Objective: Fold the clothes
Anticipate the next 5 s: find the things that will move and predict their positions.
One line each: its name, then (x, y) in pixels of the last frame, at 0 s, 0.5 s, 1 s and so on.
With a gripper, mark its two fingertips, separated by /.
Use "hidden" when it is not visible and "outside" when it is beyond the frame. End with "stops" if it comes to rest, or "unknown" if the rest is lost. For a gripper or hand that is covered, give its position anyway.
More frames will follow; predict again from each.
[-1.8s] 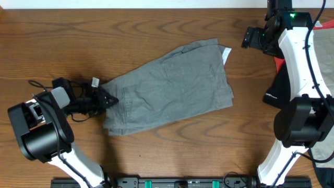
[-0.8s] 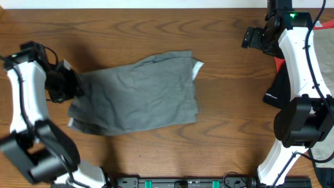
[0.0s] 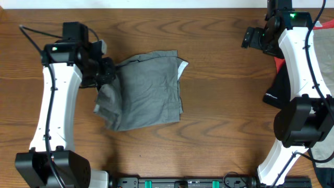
grey shorts: (142, 91) (151, 89) (146, 91) (139, 91) (139, 90) (142, 90) (151, 92) (155, 92) stops
robot's left gripper: (113, 78)/(113, 78) (129, 74)/(130, 74) (106, 82)/(107, 82) (86, 82)/(87, 82) (96, 74)/(97, 74) (125, 68)/(125, 68) (139, 71)/(139, 71) (154, 81)/(154, 81) (157, 79)/(157, 79) (153, 82)/(166, 83) (152, 78)/(167, 79)

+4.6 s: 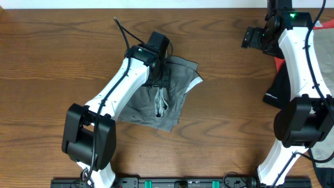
robot's left gripper: (153, 82)/(166, 83) (151, 74)/(167, 75) (154, 68)/(164, 69) (172, 76)/(172, 76) (177, 82)/(177, 82) (181, 76)/(182, 76) (164, 90)/(166, 90) (169, 107)/(170, 107) (180, 113)/(181, 113) (178, 115)/(178, 115) (185, 92)/(187, 92)

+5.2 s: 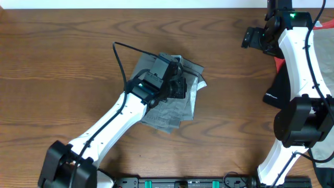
grey shorts: (162, 92) (162, 92) (162, 92) (162, 92) (162, 92) (162, 92) (162, 92) (162, 92) (162, 92) (157, 80) (97, 59)
robot's left gripper: (181, 85)/(186, 85) (181, 86)/(187, 87) (184, 83)/(188, 84) (185, 84)/(189, 84) (180, 74)/(190, 75) (124, 65)/(147, 60) (112, 82)/(130, 76) (122, 88)/(138, 82) (135, 90)/(138, 89) (130, 70)/(131, 69) (50, 64)/(55, 56)

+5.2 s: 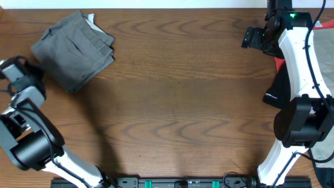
grey shorts: (74, 51) (74, 51) (74, 51) (75, 48) (79, 40) (82, 36) (84, 34) (85, 34) stops
robot's left gripper: (28, 79)/(32, 67) (40, 90)/(41, 88) (49, 89)/(49, 88) (68, 90)/(68, 89) (87, 72)/(87, 71) (88, 59)/(88, 58) (95, 56)/(95, 55) (95, 55)/(96, 53) (95, 61)/(100, 55) (78, 50)/(79, 48) (85, 48)/(85, 48)

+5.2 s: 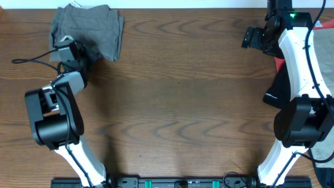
robot's left gripper: (88, 53)/(88, 52) (88, 55)/(89, 55) (91, 44)/(91, 43) (109, 55)/(109, 55) (103, 43)/(104, 43) (79, 58)/(79, 58) (80, 65)/(81, 65) (79, 63)/(80, 63) (77, 60)/(79, 59) (68, 72)/(81, 62) (60, 75)/(79, 59)

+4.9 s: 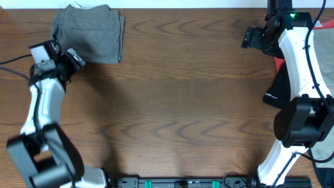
robot's left gripper: (58, 73)/(77, 58) (70, 93)/(91, 76) (72, 108)/(95, 93) (77, 118)/(99, 101) (88, 121)/(114, 114) (96, 107)/(122, 107) (90, 107)/(115, 104) (86, 108)/(112, 104) stops

